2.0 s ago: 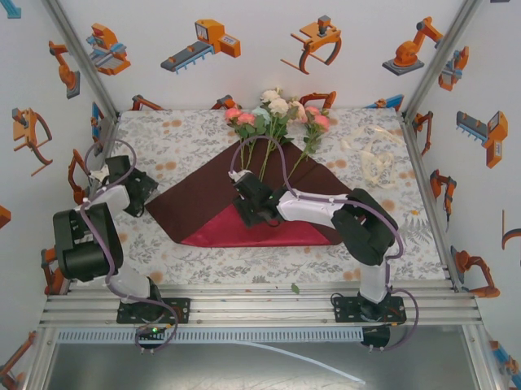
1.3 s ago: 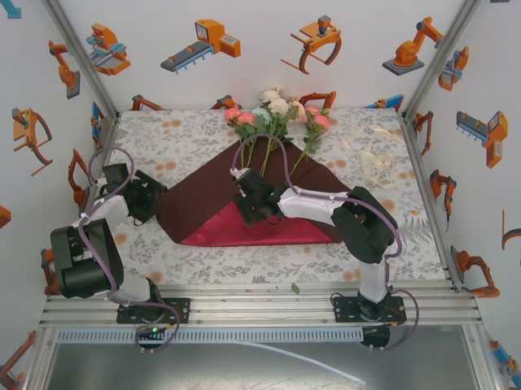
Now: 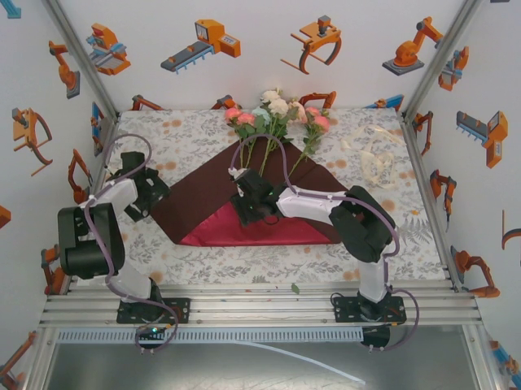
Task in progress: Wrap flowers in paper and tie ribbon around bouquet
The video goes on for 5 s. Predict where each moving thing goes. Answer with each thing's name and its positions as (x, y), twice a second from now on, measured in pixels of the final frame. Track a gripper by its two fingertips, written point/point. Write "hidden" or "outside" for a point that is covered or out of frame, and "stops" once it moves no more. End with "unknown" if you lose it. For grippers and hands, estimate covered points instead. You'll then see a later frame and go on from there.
red and brown wrapping paper: (257, 200) (259, 200) (260, 200) (261, 199) (262, 199) (260, 197) (264, 196) (265, 196) (273, 195) (276, 196) (280, 197)
robot's left gripper: (134, 206)/(155, 189) (156, 198)/(168, 182) (158, 209)/(174, 194) (166, 196)/(166, 196) (166, 197)/(166, 197) (166, 190)/(166, 190) (176, 177)/(176, 177) (177, 177)/(177, 177) (191, 170)/(191, 170) (198, 168)/(198, 168) (227, 169)/(227, 169)
robot's right gripper: (238, 210)/(250, 204) (237, 209)/(249, 204) (236, 209)/(248, 203) (234, 211)/(247, 205) (227, 233)/(237, 225) (227, 235)/(236, 228) (227, 233)/(233, 229) (225, 233)/(226, 232) (226, 235)/(227, 234) (243, 225)/(246, 224) (254, 216)/(267, 215)

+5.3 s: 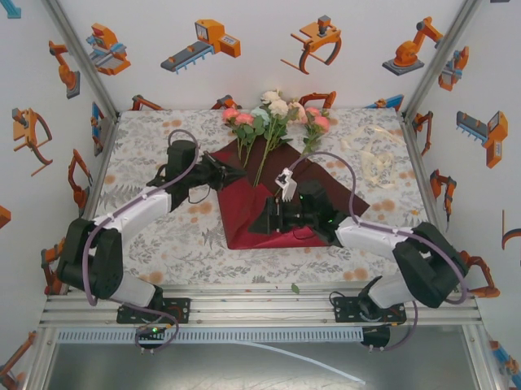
robot's left gripper: (235, 165)/(235, 165) (244, 167)/(250, 157) (211, 153)/(219, 149) (228, 167)/(232, 165) (230, 165)/(233, 164) (224, 158)/(225, 157) (205, 140)/(207, 139) (226, 189)/(226, 189) (228, 186)/(228, 186) (223, 151)/(223, 151) (195, 120)/(196, 119)
robot's right gripper: (251, 214)/(263, 214) (259, 210)/(261, 211) (267, 215)/(270, 215) (274, 209)/(285, 210) (231, 208)/(231, 208) (230, 235)/(230, 235) (232, 234)/(232, 234) (231, 223)/(231, 223) (240, 226)/(240, 226) stops

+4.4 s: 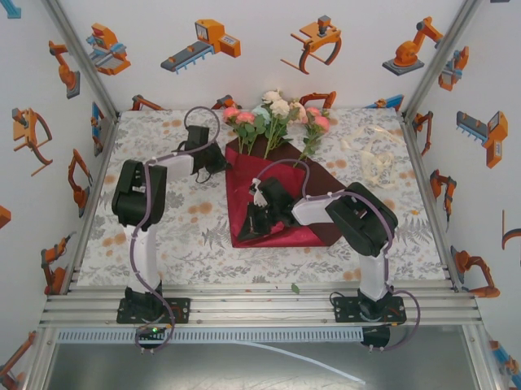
red and brown wrapping paper: (286, 197) (286, 197) (286, 197) (286, 197) (286, 197) (286, 197) (286, 197) (279, 192) (272, 188) stops
robot's left gripper: (225, 156)/(225, 156) (201, 123)/(201, 123) (240, 164)/(242, 164) (265, 206)/(267, 206) (268, 208)/(269, 208) (269, 207)/(270, 207) (270, 205)/(270, 205) (269, 204)/(270, 205) (270, 205)/(270, 205) (271, 205)/(271, 205) (271, 209)/(275, 209)
robot's right gripper: (240, 227)/(240, 227) (240, 227)/(240, 227) (275, 187)/(286, 191) (318, 223)/(339, 231) (337, 216)/(357, 233) (321, 216)/(336, 232) (312, 223)/(322, 234) (315, 217)/(316, 217) (294, 212)/(299, 212) (297, 199)/(297, 199) (301, 201)/(301, 201)

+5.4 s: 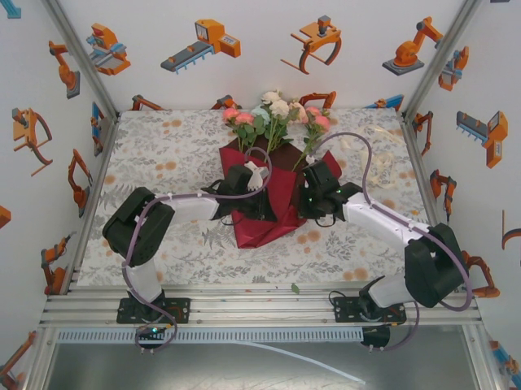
red and brown wrapping paper: (273, 186) (273, 186) (272, 186) (270, 186) (266, 185) (267, 186) (264, 186) (263, 187) stops
robot's left gripper: (275, 207)/(278, 207) (274, 202)/(276, 202) (287, 213)/(288, 214) (288, 224)/(289, 224) (286, 220)/(290, 221) (255, 187)/(259, 187) (262, 203)/(265, 203) (258, 197)/(260, 197) (214, 176)/(217, 175) (236, 186)/(238, 185) (234, 189)/(236, 188)
robot's right gripper: (300, 203)/(300, 203) (300, 205)/(300, 205) (301, 206)/(301, 206) (295, 204)/(295, 204) (288, 201)/(288, 201) (290, 203)/(290, 203) (276, 196)/(277, 196) (260, 205)/(262, 205) (261, 205)/(263, 205) (254, 194)/(256, 194) (243, 210)/(246, 210)

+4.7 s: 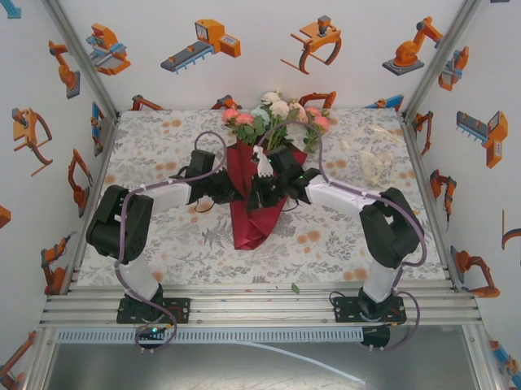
robot's left gripper: (237, 187)/(239, 186) (229, 191)/(231, 190) (231, 166)/(233, 164) (234, 188)/(236, 187) (236, 191)/(237, 191) (250, 207)/(251, 206) (248, 214)/(249, 214) (249, 214)/(250, 213) (249, 214)/(250, 214) (249, 204)/(252, 203) (265, 213)/(269, 213)
robot's right gripper: (245, 197)/(247, 197) (244, 212)/(247, 212) (237, 210)/(247, 209) (245, 206)/(253, 206) (255, 228)/(256, 228) (254, 231)/(255, 231) (271, 216)/(272, 216) (287, 196)/(288, 196) (307, 166)/(308, 167) (317, 149)/(318, 151) (284, 210)/(285, 211)

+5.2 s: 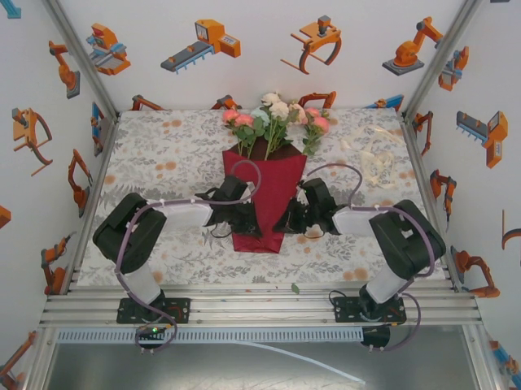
cream ribbon: (375, 155) (375, 155) (375, 155) (375, 155) (375, 155) (375, 155) (375, 155) (374, 156) (349, 161) (260, 186) (255, 188)
robot's left gripper: (258, 222)/(262, 222) (258, 223)/(260, 222) (258, 223)/(259, 222) (257, 222)/(259, 222) (261, 196)/(269, 195) (266, 178)/(275, 177) (254, 167)/(268, 172) (249, 173)/(266, 179) (233, 163)/(251, 167) (167, 172)/(190, 163) (186, 195)/(202, 183)
robot's right gripper: (277, 217)/(279, 218) (282, 218)/(283, 219) (300, 176)/(302, 177) (312, 149)/(313, 150) (314, 148)/(317, 150) (319, 164)/(324, 167) (353, 119)/(367, 123) (348, 136)/(350, 137) (325, 100)/(325, 100) (242, 168)/(252, 168) (280, 168)/(291, 168)

